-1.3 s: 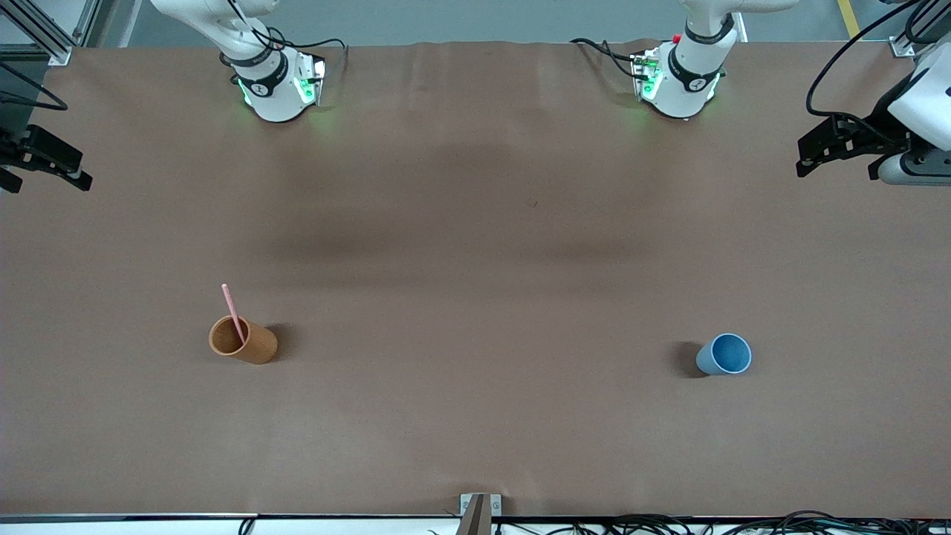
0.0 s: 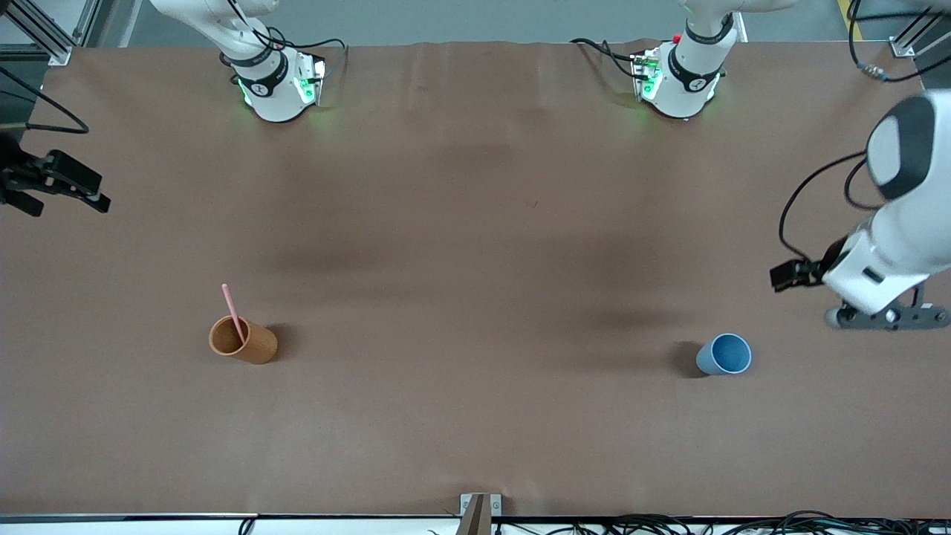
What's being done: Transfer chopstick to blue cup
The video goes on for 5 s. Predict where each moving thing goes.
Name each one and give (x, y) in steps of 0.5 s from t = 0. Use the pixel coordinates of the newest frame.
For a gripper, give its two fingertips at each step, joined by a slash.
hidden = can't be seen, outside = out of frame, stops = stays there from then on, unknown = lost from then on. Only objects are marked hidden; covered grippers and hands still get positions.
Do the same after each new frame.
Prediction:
pink chopstick: (235, 317) (235, 317) (235, 317) (235, 317) (235, 317) (235, 317) (235, 317) (222, 314) (200, 291) (252, 269) (368, 256)
blue cup: (724, 355) (724, 355) (724, 355) (720, 354) (643, 339) (566, 323) (486, 300) (476, 290) stops
robot's left gripper: (779, 288)/(837, 287) (744, 346)/(791, 344) (728, 354)/(766, 352) (731, 356)/(744, 355) (724, 362)/(726, 362) (582, 323)/(584, 323) (503, 298)/(505, 298) (489, 287)/(491, 287) (472, 290)/(496, 287) (538, 297)/(587, 282) (683, 246)/(740, 225)
robot's right gripper: (45, 212)/(106, 208) (105, 251)/(159, 246) (158, 277)/(205, 273) (188, 289)/(226, 286) (207, 293)/(236, 291) (214, 293)/(232, 292) (220, 293)/(227, 293) (208, 289)/(213, 289) (157, 252)/(162, 252) (209, 229)/(215, 230) (362, 221)/(366, 223)

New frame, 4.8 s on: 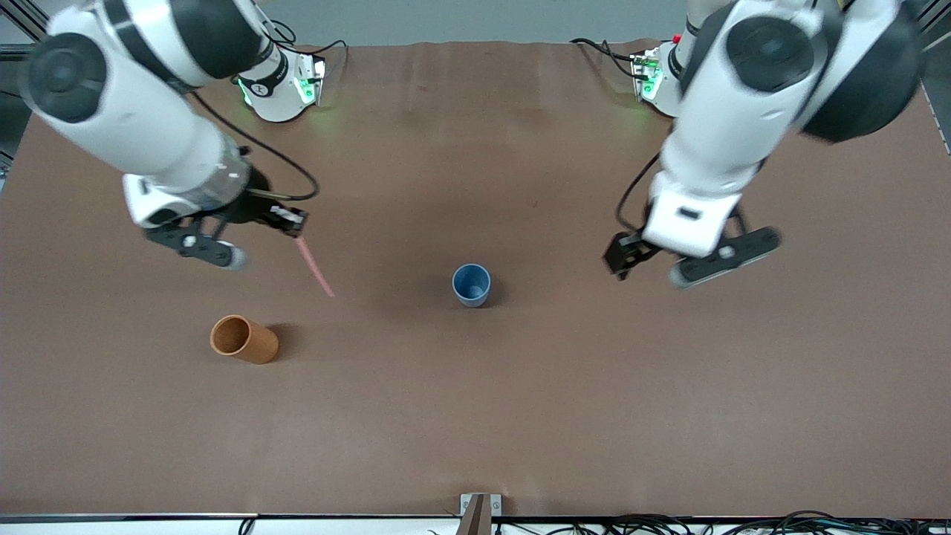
pink chopstick: (315, 266) (426, 245) (466, 245) (472, 257) (475, 270) (475, 262) stops
robot's left gripper: (620, 275)/(673, 255) (734, 215)/(793, 194) (805, 183)/(873, 174) (800, 152)/(867, 147) (788, 143)/(854, 140) (788, 142)/(855, 143) (796, 136)/(863, 137) stops
robot's right gripper: (292, 230)/(297, 231) (425, 207)/(429, 209) (463, 208)/(467, 210) (472, 222)/(476, 224) (473, 242)/(478, 245) (426, 247)/(462, 263) (259, 246)/(310, 263) (130, 218)/(182, 227) (49, 192)/(105, 199) outside/(43, 149) (2, 162)/(67, 169)

